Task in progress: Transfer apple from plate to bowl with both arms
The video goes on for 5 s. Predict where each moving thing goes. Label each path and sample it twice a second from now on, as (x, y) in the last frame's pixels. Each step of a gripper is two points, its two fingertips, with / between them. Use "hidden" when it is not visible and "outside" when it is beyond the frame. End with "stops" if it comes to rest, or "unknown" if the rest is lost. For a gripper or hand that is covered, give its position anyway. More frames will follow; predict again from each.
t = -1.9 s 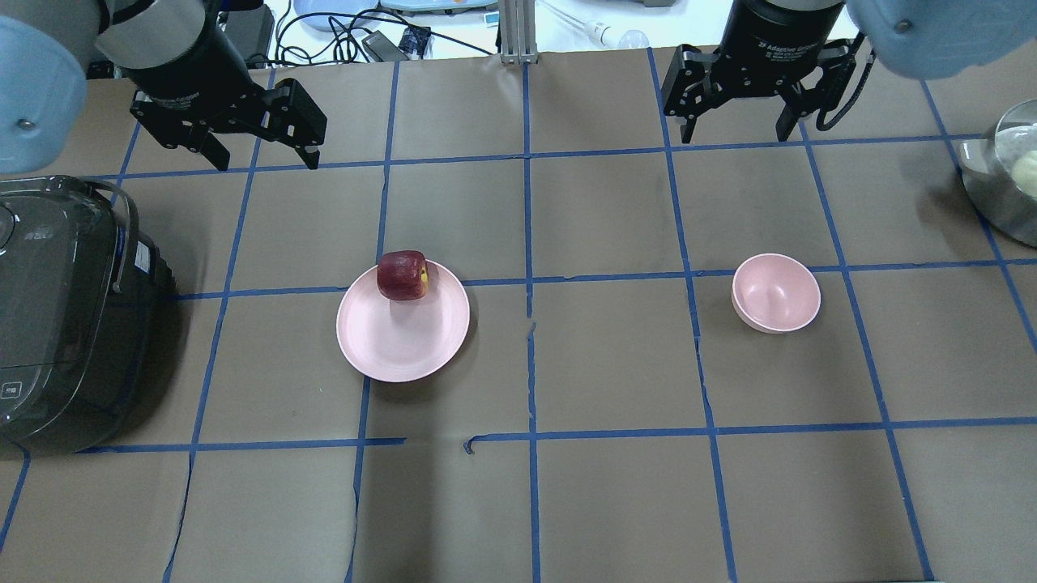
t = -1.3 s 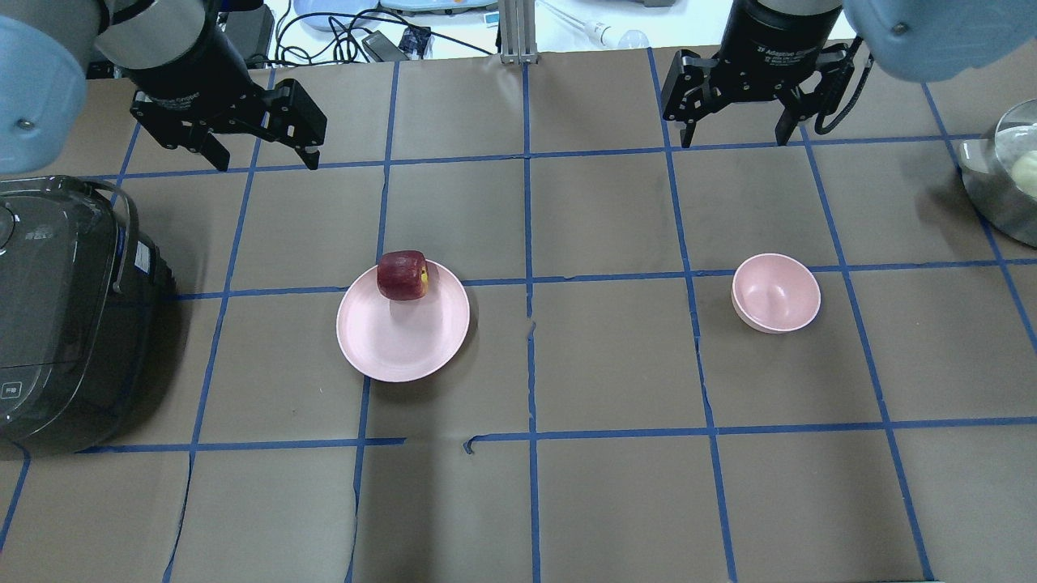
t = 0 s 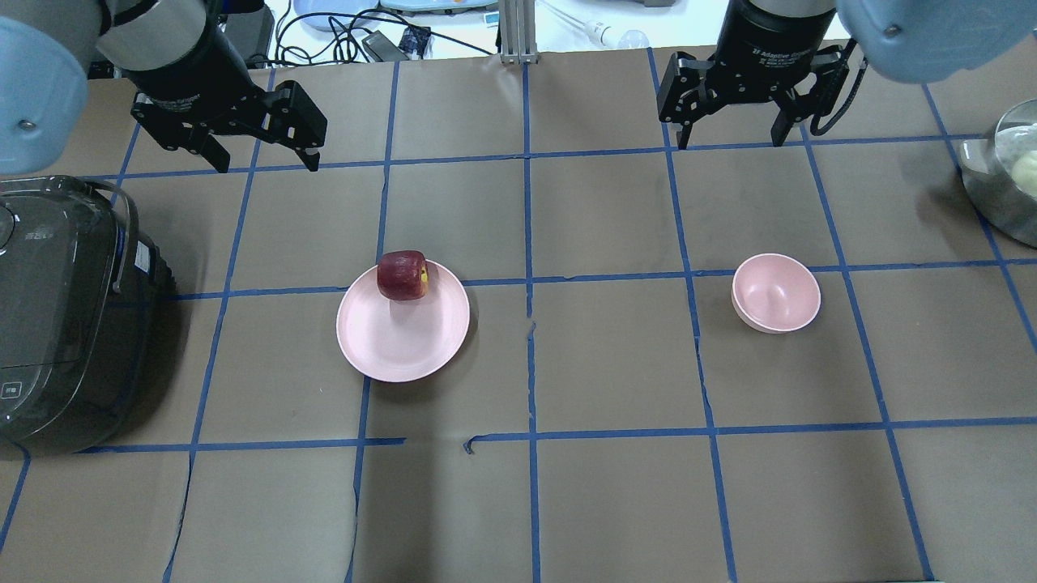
red apple: (403, 275) (403, 275) (403, 275) (403, 275) (403, 275) (403, 275) (403, 275) (403, 275) (408, 274) (420, 272) (469, 269)
small pink bowl: (776, 293) (776, 293) (776, 293) (776, 293) (776, 293) (776, 293) (776, 293) (759, 287) (684, 297) (611, 308) (615, 308)
robot's left gripper: (231, 166)/(313, 164) (232, 169)/(314, 167) (231, 168)/(313, 166) (231, 169)/(313, 166) (244, 172)/(324, 168) (322, 210)/(388, 206) (365, 257)/(423, 255) (374, 268)/(430, 266) (384, 276)/(431, 275) (401, 269)/(442, 269) (441, 265)/(482, 262)
robot's right gripper: (685, 140)/(771, 139) (685, 140)/(772, 139) (687, 147)/(773, 146) (687, 153)/(773, 152) (715, 172)/(794, 168) (775, 242)/(841, 241) (786, 294)/(824, 293) (795, 291)/(799, 291) (707, 287)/(710, 287) (647, 310)/(650, 310) (655, 256)/(694, 257)

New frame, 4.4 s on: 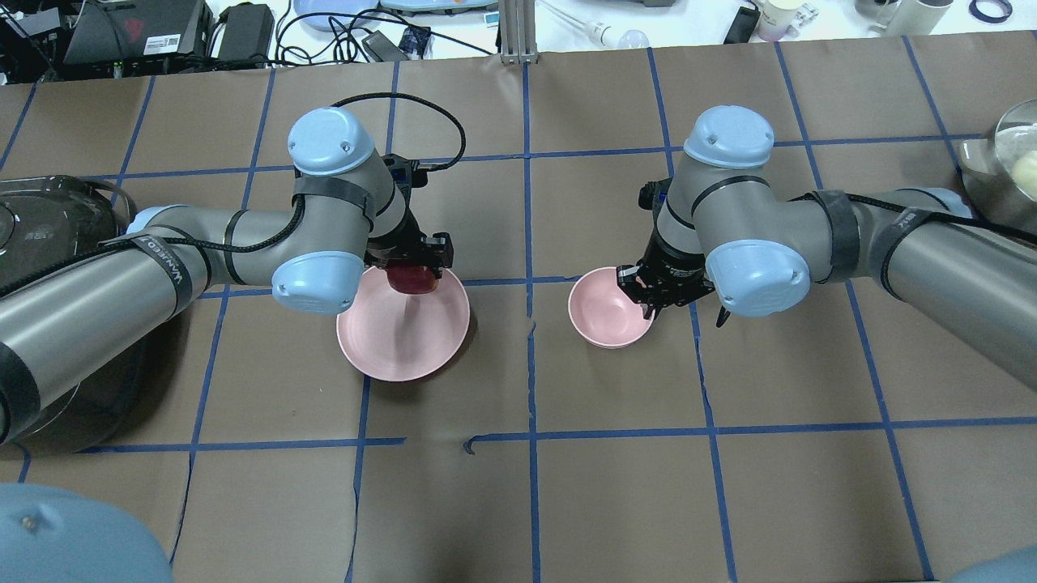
red apple: (413, 272) (462, 269) (510, 271) (553, 285) (596, 298) (621, 308) stops
robot's left gripper: (397, 270)/(437, 270) (434, 265)/(475, 263) (509, 265)/(552, 256) (582, 274)/(625, 259) (594, 299)/(636, 286) (584, 294)/(643, 277) (536, 264)/(594, 249) (402, 234)/(461, 225) (269, 160)/(344, 154) (240, 156)/(324, 152) (234, 161)/(318, 159)
robot's right gripper: (649, 309)/(652, 309) (655, 269)/(685, 270) (664, 177)/(746, 177) (667, 141)/(758, 140) (667, 136)/(758, 139) (665, 117)/(755, 123) (663, 99)/(753, 102) (680, 120)/(772, 114) (681, 124)/(774, 119) stops

